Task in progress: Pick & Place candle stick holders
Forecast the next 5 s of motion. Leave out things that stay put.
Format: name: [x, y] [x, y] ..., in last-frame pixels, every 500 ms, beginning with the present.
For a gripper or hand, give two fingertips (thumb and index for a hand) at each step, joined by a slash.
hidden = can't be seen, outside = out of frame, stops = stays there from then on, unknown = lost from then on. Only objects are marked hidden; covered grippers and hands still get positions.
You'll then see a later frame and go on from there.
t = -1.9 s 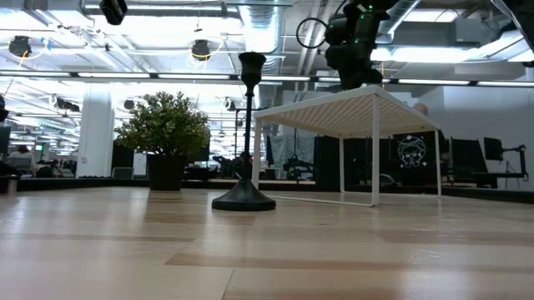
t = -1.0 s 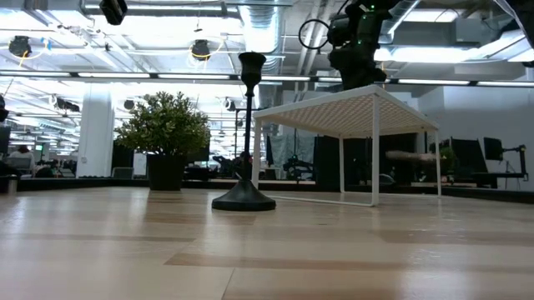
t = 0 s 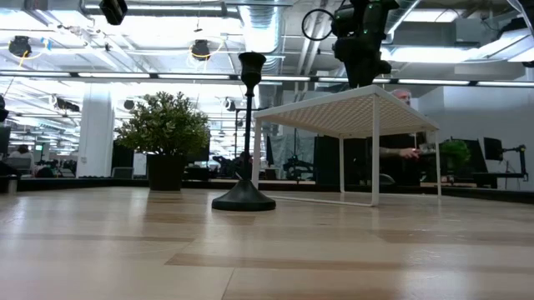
human hand: [416, 149]/[419, 156] [442, 142]/[442, 151] [467, 136]/[466, 146] [486, 131]/[484, 142] outside outside outside outside outside outside outside
robot's right gripper: [352, 90]/[360, 94] [352, 90]/[359, 94] [347, 76]/[354, 81] [342, 39]/[349, 46] outside outside outside outside outside outside outside

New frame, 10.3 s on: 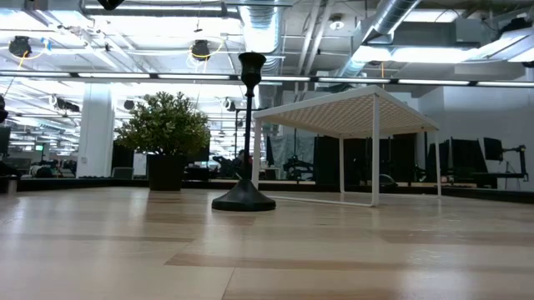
pink glass candle holder: hidden hidden hidden hidden hidden hidden [395, 43] [397, 73] [393, 91] [390, 96] [383, 99]
robot's right gripper: outside outside outside outside outside outside [403, 15]/[405, 16] [398, 61]/[399, 61] [395, 81]/[397, 81] [389, 87]/[391, 87] [381, 85]/[382, 86]

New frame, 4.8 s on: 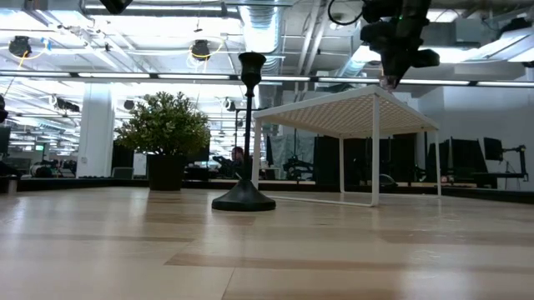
pink glass candle holder: [388, 97] [380, 99] [387, 95] [385, 100] [382, 101] [381, 101] [379, 101] stops
robot's right gripper: [388, 86]/[389, 87] [374, 92]/[375, 92] [387, 83]/[388, 83] [384, 89]/[386, 90] [382, 89]/[385, 90] [379, 89]/[384, 91] [376, 89]/[382, 91] [373, 87]/[385, 92] [367, 65]/[378, 71] outside outside

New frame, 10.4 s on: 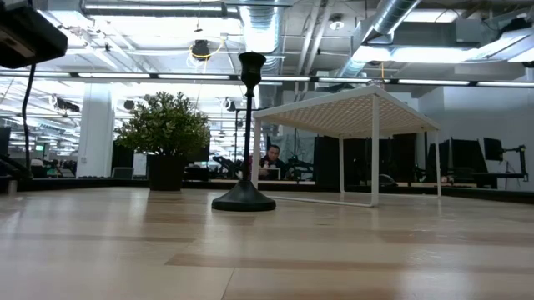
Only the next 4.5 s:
clear ribbed glass candle holder: hidden [52, 35] [123, 33] [213, 31] [303, 29] [300, 61] [297, 83] [298, 82] [299, 81] [295, 84]
robot's left gripper: outside outside outside outside [287, 16]/[288, 14] [287, 48]/[289, 45] [284, 69]/[286, 67] [286, 70]/[288, 67] [287, 69]/[290, 65] [294, 63]/[299, 57]

